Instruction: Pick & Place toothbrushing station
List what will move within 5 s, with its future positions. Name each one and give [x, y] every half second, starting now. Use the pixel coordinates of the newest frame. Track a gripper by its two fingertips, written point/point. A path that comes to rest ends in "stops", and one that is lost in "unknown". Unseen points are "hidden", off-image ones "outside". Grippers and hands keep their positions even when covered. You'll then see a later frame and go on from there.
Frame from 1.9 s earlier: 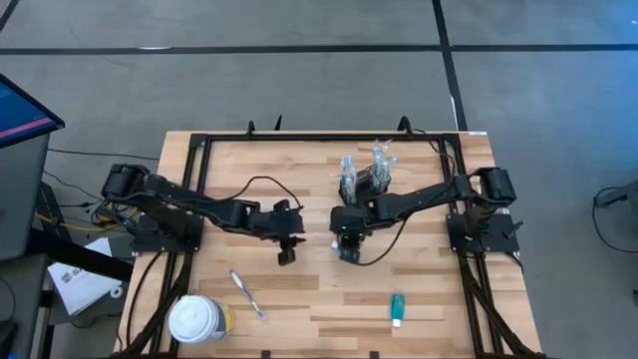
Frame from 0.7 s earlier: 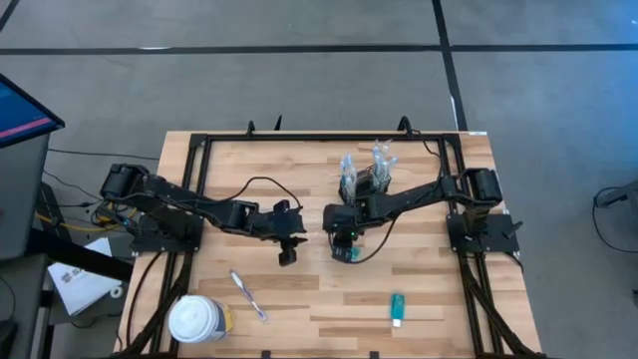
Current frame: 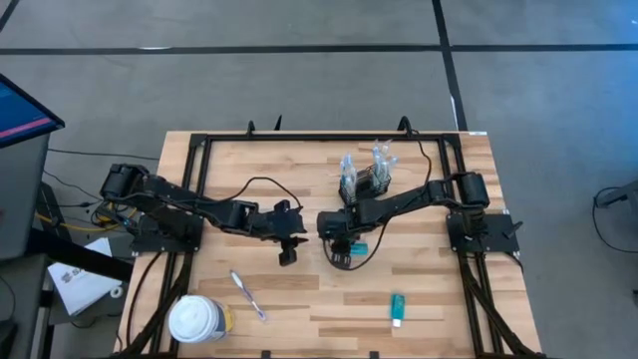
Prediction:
teal toothpaste tube: [350, 247] [351, 247] [353, 248] [356, 249] [353, 249] [354, 234] [356, 219] [360, 205] [363, 194] [367, 185] [370, 179]
robot's right gripper: [334, 251]/[335, 244] [338, 253]/[338, 246] [343, 257]/[343, 250] [347, 254]/[346, 247] [342, 253]/[342, 248] [339, 242]/[339, 237] [343, 222]/[343, 216] [349, 203]/[350, 197] [355, 189]/[357, 184] [360, 177]/[363, 173] [366, 170]/[369, 166]

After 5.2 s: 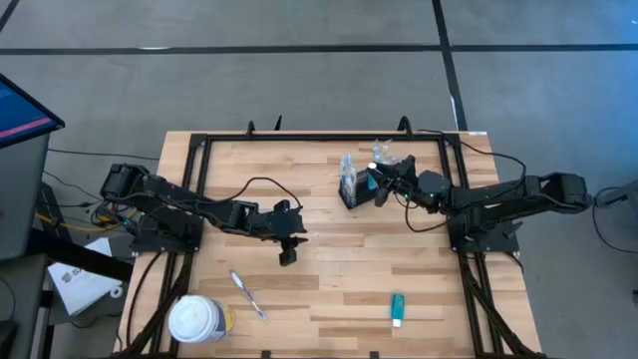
teal toothpaste tube: [372, 177] [366, 179] [362, 181] [366, 182] [368, 182] [367, 183] [364, 186] stops
robot's right gripper: [368, 167]/[371, 164] [362, 166]/[365, 163] [357, 171]/[360, 168] [366, 173]/[369, 170] [366, 174]/[369, 171] [364, 175]/[367, 172] [360, 179]/[363, 176] stops

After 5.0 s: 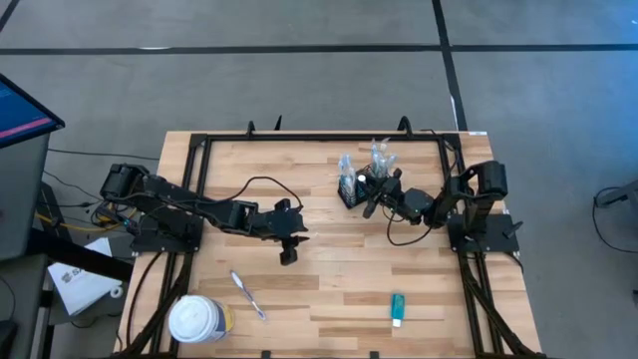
robot's right gripper: [357, 182]/[361, 178] [357, 184]/[361, 179] [357, 184]/[361, 179] [355, 187]/[361, 178] [356, 184]/[361, 178] [357, 182]/[362, 176] [357, 182]/[362, 175] [369, 186]/[373, 179] [369, 199]/[373, 192] [380, 225]/[381, 219] [387, 267]/[385, 260]

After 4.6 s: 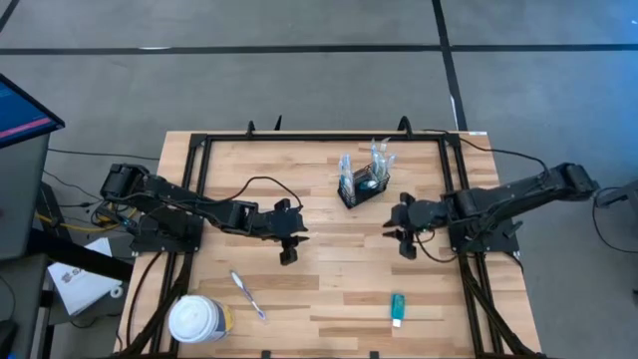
robot's right gripper: [382, 233]/[383, 226] [390, 277]/[387, 269] [399, 302]/[393, 297] [401, 304]/[394, 299] [402, 310]/[396, 305] [406, 321]/[399, 317] [409, 327]/[401, 325] [404, 328]/[397, 325] [404, 330]/[392, 326] [403, 327]/[393, 324] [402, 326]/[394, 323]

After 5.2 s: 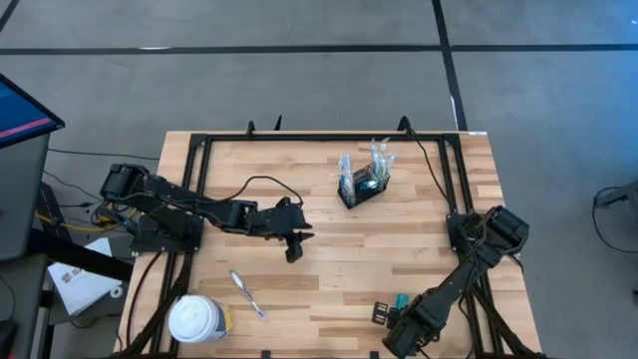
teal toothpaste tube: [399, 309] [395, 306] [389, 296] [381, 270] [373, 237] [375, 211] [378, 195] [374, 184] [369, 185] [370, 182] [365, 184]
robot's right gripper: [401, 325]/[394, 323] [399, 324]/[393, 322] [388, 315]/[382, 312] [375, 283]/[371, 278] [371, 246]/[370, 240] [375, 218]/[375, 211] [379, 197]/[380, 191] [376, 184]/[377, 178] [370, 183]/[371, 178] [370, 178]/[372, 172] [363, 179]/[364, 174]

